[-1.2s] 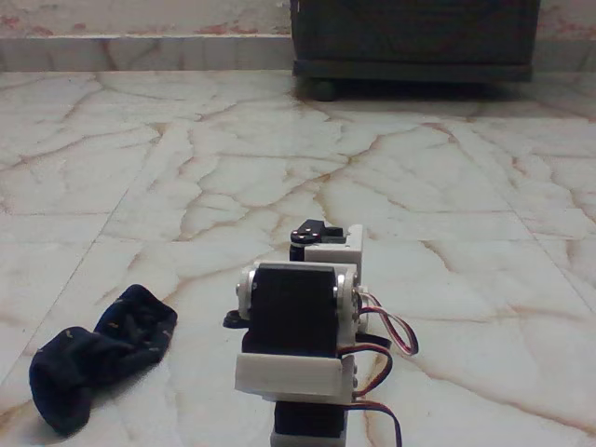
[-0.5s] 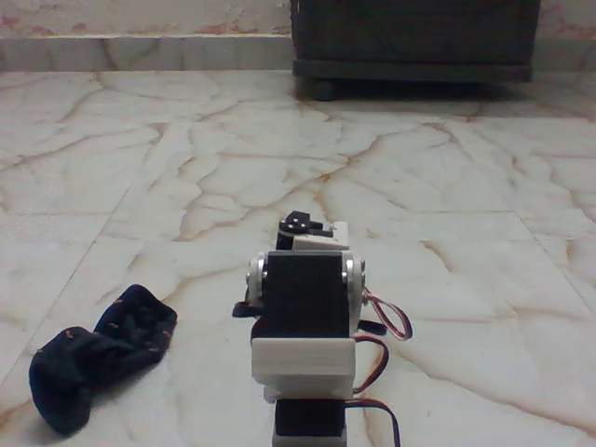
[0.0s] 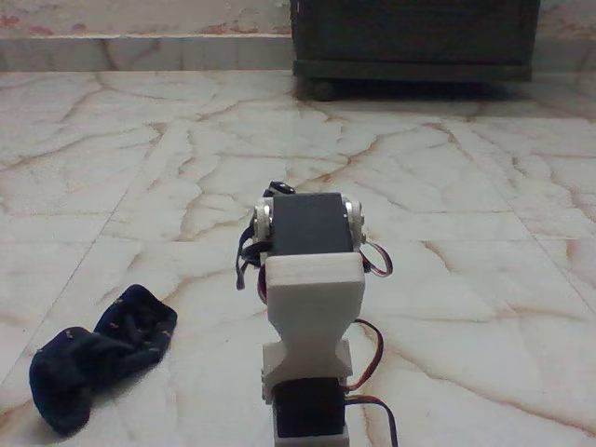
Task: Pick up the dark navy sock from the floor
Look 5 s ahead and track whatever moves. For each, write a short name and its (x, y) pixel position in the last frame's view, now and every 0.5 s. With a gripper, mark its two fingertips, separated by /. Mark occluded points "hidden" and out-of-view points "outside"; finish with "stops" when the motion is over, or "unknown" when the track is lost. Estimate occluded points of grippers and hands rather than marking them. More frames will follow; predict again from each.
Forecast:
dark navy sock: (101, 356) (101, 356) (101, 356) (101, 356) (105, 357) (118, 359) (131, 361) (211, 292) (286, 240) (335, 212) (342, 223)
gripper: (295, 227)/(295, 227) (248, 308)/(245, 305) (196, 347)/(186, 339) (108, 377)/(98, 368) (105, 428)/(95, 420) outside/(103, 444) (141, 424)/(141, 424) (217, 317)/(216, 317) (310, 265)/(310, 265) (330, 237)/(330, 237) (336, 233)/(336, 233)

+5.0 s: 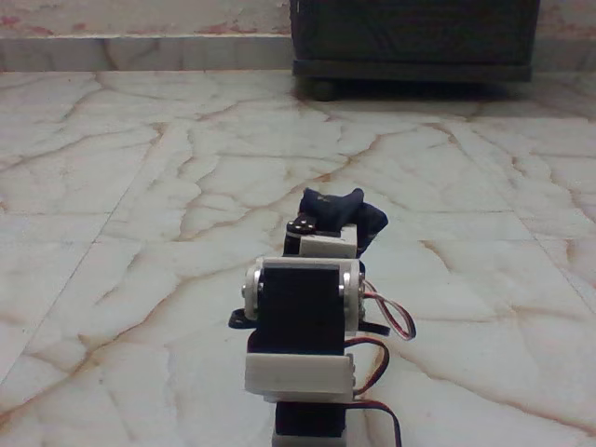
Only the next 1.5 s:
gripper: (336, 233)/(336, 233) (329, 221)/(328, 221) (337, 223)/(336, 223) (337, 225)/(336, 225)

